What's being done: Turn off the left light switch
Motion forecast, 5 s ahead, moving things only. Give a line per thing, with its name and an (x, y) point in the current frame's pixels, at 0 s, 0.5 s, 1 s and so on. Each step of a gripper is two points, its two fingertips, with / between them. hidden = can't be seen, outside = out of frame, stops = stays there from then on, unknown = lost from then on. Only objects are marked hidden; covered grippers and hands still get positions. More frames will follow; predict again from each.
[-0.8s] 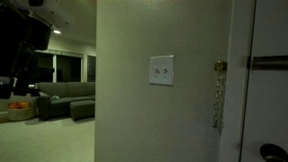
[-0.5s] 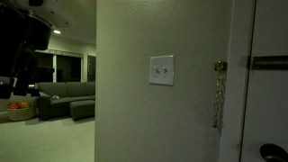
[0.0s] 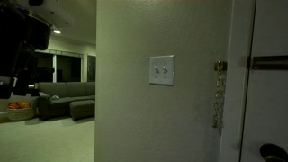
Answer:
gripper: (2, 98)/(20, 95) (8, 101)/(24, 98) (52, 111)/(55, 105) (90, 109)/(85, 104) (95, 108)/(89, 103) (104, 107)/(97, 102) (127, 97)/(116, 94) (142, 85)/(129, 83) (149, 76)/(139, 76) (153, 69)/(149, 70) (155, 67)/(154, 67)

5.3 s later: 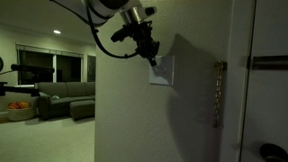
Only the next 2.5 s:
gripper: (155, 66)/(154, 66) (156, 68)/(155, 69) (155, 72)/(154, 72) (150, 74)/(149, 74) (136, 87)/(128, 87) (127, 110)/(115, 106)

